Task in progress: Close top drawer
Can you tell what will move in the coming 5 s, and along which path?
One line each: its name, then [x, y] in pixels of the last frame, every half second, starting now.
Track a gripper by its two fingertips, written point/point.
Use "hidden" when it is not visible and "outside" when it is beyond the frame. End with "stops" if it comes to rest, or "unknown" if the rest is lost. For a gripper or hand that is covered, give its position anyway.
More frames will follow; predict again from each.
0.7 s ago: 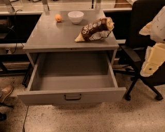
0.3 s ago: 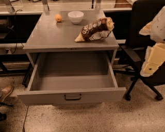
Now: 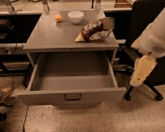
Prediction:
gray drawer with black handle: [72, 78] [72, 78] [72, 78] [72, 78] [72, 78] [72, 78] [72, 78] [72, 74] [72, 73] [73, 71] [73, 65]
robot gripper: [131, 83]/[135, 85] [122, 97]/[125, 99] [117, 103]/[120, 104] [116, 104]/[118, 106] [114, 105]/[117, 107] [110, 102]/[114, 104] [107, 100]/[110, 102] [105, 96]/[108, 98] [103, 94]/[106, 96] [100, 90]/[103, 93] [94, 83]/[96, 86]

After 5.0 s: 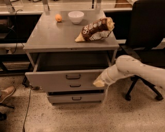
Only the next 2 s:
gray drawer with black handle: [73, 65] [73, 63] [73, 60] [73, 58] [73, 57]
robot gripper: [94, 83]/[96, 86] [91, 78]/[93, 80] [88, 72]/[91, 75] [86, 68]/[89, 70] [85, 65]/[88, 68]

